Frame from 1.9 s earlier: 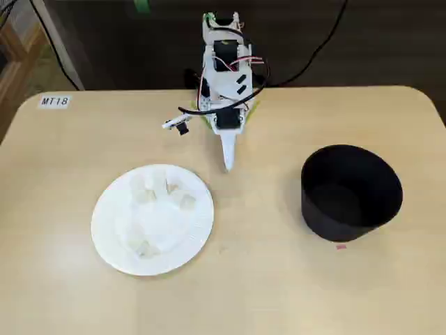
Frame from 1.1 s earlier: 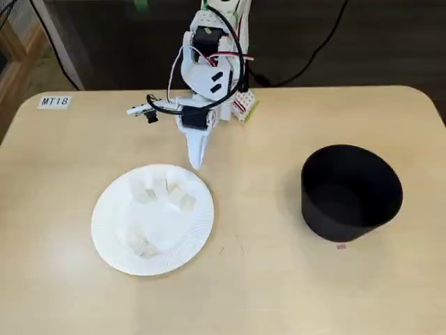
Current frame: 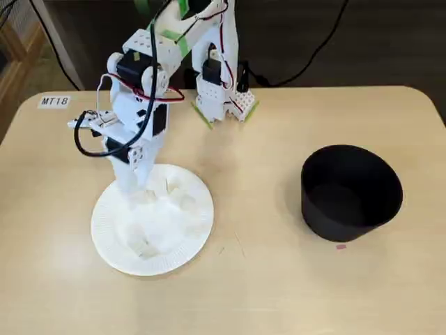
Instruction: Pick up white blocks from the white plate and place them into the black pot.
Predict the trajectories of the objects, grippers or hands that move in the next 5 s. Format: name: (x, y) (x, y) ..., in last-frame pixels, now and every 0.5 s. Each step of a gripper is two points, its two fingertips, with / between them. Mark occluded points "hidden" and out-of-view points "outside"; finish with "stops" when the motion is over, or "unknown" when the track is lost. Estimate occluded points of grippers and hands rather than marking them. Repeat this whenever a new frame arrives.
white block: (138, 240) (138, 240) (138, 242) (133, 245) (145, 245) (279, 197) (350, 177) (343, 213) (340, 221) stops
white robot gripper: (130, 204)/(144, 186) (120, 232)/(148, 211) (126, 242)/(147, 226) (125, 250)/(142, 238) (134, 253)/(154, 237) (277, 205)/(279, 194) (356, 185)/(344, 177) (360, 186)/(342, 175) (239, 163)/(236, 157) (185, 171)/(186, 160) (154, 188)/(157, 170)

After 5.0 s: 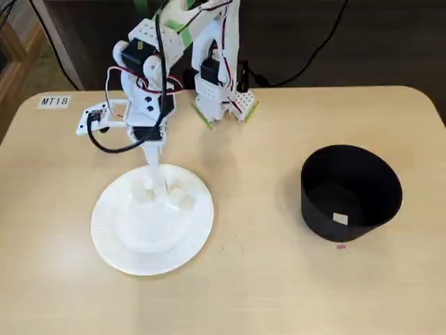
white block: (160, 186) (160, 186) (159, 187) (159, 188) (152, 193) (232, 185) (354, 167) (366, 176) (342, 187) (337, 188) (337, 188)
white robot gripper: (154, 188)/(157, 170) (153, 193)/(157, 174) (152, 196)/(157, 177) (153, 197)/(158, 180) (146, 201)/(154, 186) (227, 194)/(232, 181) (364, 170)/(347, 169) (379, 177)/(356, 176) (361, 182)/(348, 183) (277, 184)/(283, 179) (178, 184)/(202, 174)

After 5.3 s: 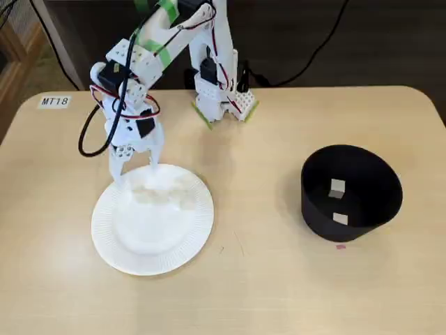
white block: (337, 188) (337, 188) (337, 188) (337, 188) (337, 188) (337, 188) (333, 188) (329, 189) (325, 191) stops
white block: (140, 191) (140, 191) (140, 191) (105, 207) (302, 154) (344, 158) (356, 186) (358, 209) (358, 214) stops
white robot gripper: (118, 185)/(154, 171) (124, 191)/(153, 179) (131, 198)/(150, 188) (89, 212)/(117, 199) (293, 166)/(298, 154) (351, 159)/(335, 161) (374, 159)/(349, 164) (330, 158)/(310, 162) (198, 156)/(199, 153) (182, 173)/(191, 164) (171, 195)/(189, 178)

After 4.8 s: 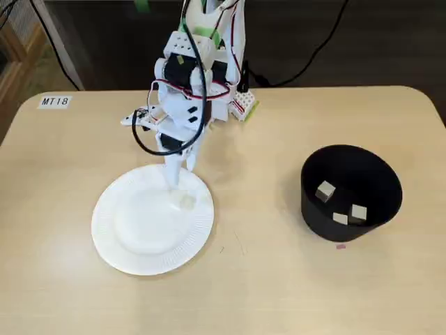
white block: (358, 214) (358, 214) (358, 214) (358, 214) (358, 214) (358, 214) (358, 214) (356, 216) (352, 222) stops
white block: (178, 198) (178, 198) (173, 203) (163, 211) (158, 208) (273, 142) (348, 148) (344, 169) (347, 198) stops
white robot gripper: (174, 188)/(190, 170) (168, 206)/(187, 188) (166, 210)/(182, 194) (156, 217)/(171, 202) (150, 217)/(165, 199) (276, 142)/(270, 137) (362, 147)/(337, 149) (348, 157)/(331, 159) (330, 158)/(326, 161) (216, 103)/(217, 100) (228, 156)/(228, 154)

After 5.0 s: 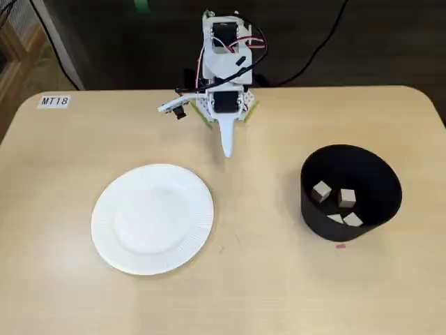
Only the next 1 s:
white robot gripper: (228, 156)/(228, 154) (233, 165)/(233, 163) (233, 165)/(233, 163)

